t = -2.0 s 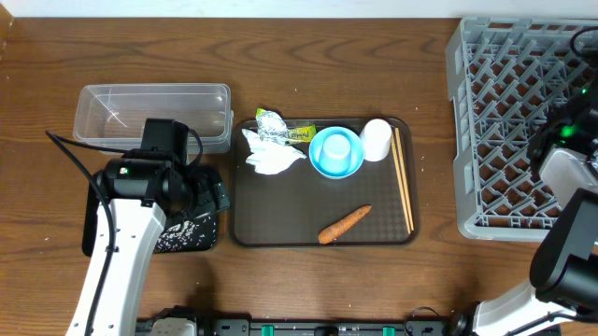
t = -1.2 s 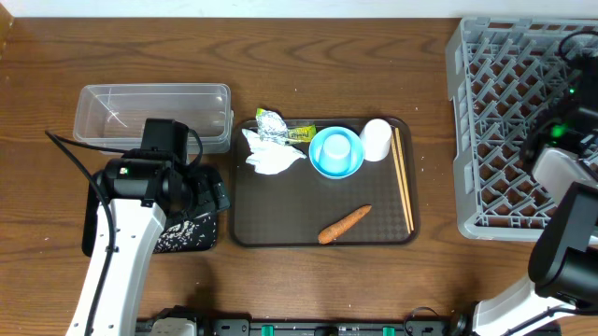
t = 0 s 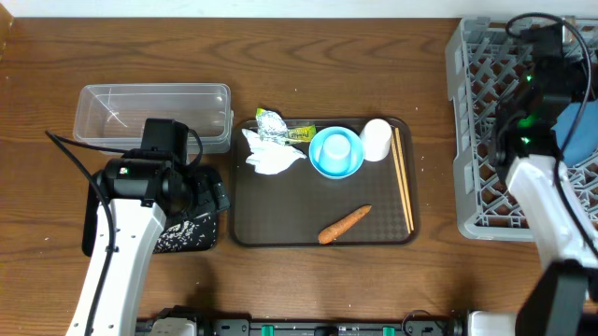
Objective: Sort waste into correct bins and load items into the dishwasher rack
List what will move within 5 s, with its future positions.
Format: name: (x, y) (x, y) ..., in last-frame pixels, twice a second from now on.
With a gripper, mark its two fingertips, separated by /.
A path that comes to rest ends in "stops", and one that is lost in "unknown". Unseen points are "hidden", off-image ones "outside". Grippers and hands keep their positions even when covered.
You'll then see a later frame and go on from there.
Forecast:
grey dishwasher rack: (540, 129) (540, 129) (540, 129) (538, 129) (529, 128) (516, 126) stops
dark blue plate: (575, 129) (559, 121) (558, 122) (554, 122) (541, 122) (521, 119) stops
robot's right gripper: (575, 59)/outside (480, 106)/(511, 108) (458, 124)/(486, 126) (463, 142)/(468, 142) (455, 141)/(457, 141) (432, 147)/(434, 147) (425, 148)/(436, 148) (416, 133)/(446, 129) (404, 122)/(434, 115) (354, 172)/(390, 157) (358, 198)/(394, 184)

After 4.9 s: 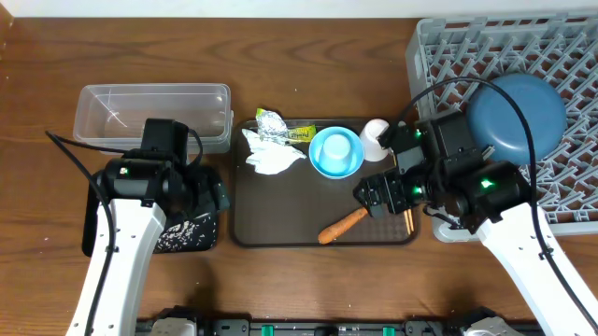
crumpled white napkin: (272, 154) (272, 154) (272, 154) (272, 154) (272, 154) (271, 153) (267, 151) (239, 124) hidden hidden hidden
yellow foil wrapper: (282, 129) (282, 129) (282, 129) (282, 129) (282, 129) (284, 129) (284, 129) (278, 140) stops
robot's left gripper: (172, 220)/(220, 203) (172, 220)/(220, 203) (176, 176)/(222, 159) (229, 167)/(261, 160) (244, 163)/(273, 157) (256, 163)/(277, 160) (257, 156)/(262, 155) (226, 131)/(231, 130) (169, 102)/(173, 100) (145, 119)/(170, 103) (169, 119)/(197, 105)
robot's right gripper: (355, 194)/(395, 179) (372, 198)/(386, 193) (359, 202)/(400, 188) stops

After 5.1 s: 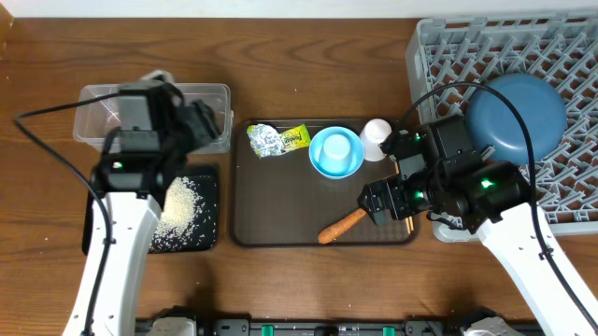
robot's left gripper: (184, 126)/(213, 114) (241, 147)/(270, 141) (256, 148)/(285, 141) (257, 153)/(284, 147) (262, 155)/(273, 153) (259, 149)/(267, 147) (259, 125)/(284, 117) (272, 135)/(299, 119) (272, 145)/(303, 127) (271, 153)/(300, 136) (284, 147)/(285, 147)

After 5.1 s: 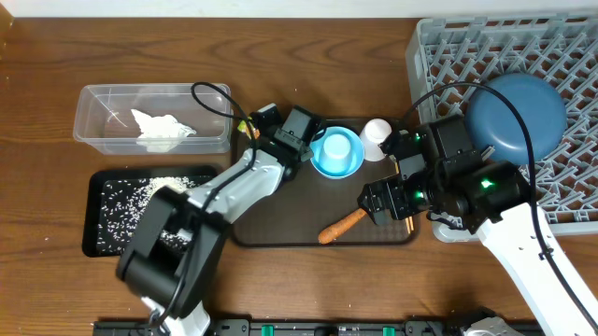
yellow foil wrapper: (268, 138) (217, 82) (154, 100) (181, 112) (186, 114) stops
robot's left gripper: (283, 147)/(283, 146) (239, 101)/(240, 100) (178, 104)/(180, 101) (187, 112)/(207, 92) (207, 182)/(242, 166) (236, 223)/(274, 221) (276, 217)/(312, 225) (298, 217)/(333, 229) (301, 221)/(336, 233) (314, 221)/(348, 237) (316, 219)/(350, 234)

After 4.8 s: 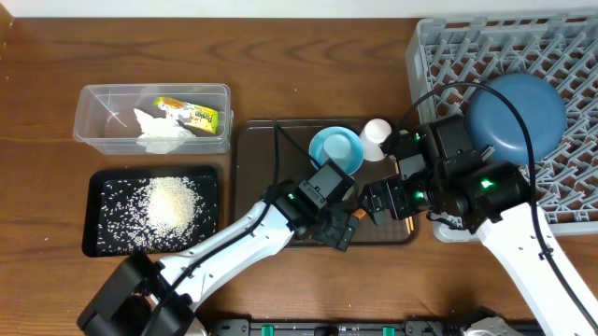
orange carrot: (344, 225) (344, 225) (344, 225) (344, 224) (339, 217) (331, 213) (296, 199) (220, 189) (163, 191) (143, 207) (147, 212)
robot's left gripper: (316, 219)/(350, 234) (316, 219)/(349, 235) (319, 221)/(349, 235) (317, 222)/(342, 234) (323, 225)/(336, 231) (323, 224)/(334, 229) (300, 205)/(312, 208) (230, 179)/(241, 174) (167, 192)/(174, 183) (148, 219)/(153, 210) (144, 226)/(157, 200)

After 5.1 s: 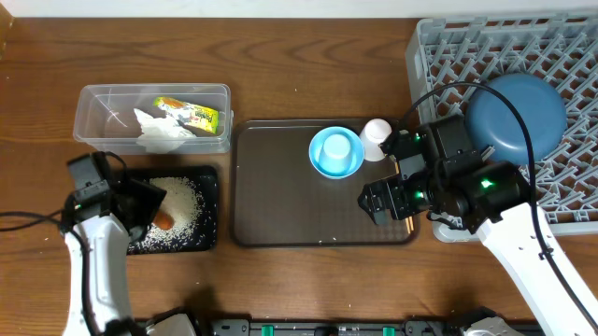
robot's left gripper: (144, 217)/(157, 192) (198, 183)/(217, 166) (257, 174)/(292, 159) (290, 171)/(313, 163) (294, 162)/(315, 155) (294, 160)/(315, 152) (295, 160)/(315, 152) (298, 162)/(319, 155) (302, 167)/(318, 161) (301, 165)/(309, 163) (297, 164)/(310, 161)

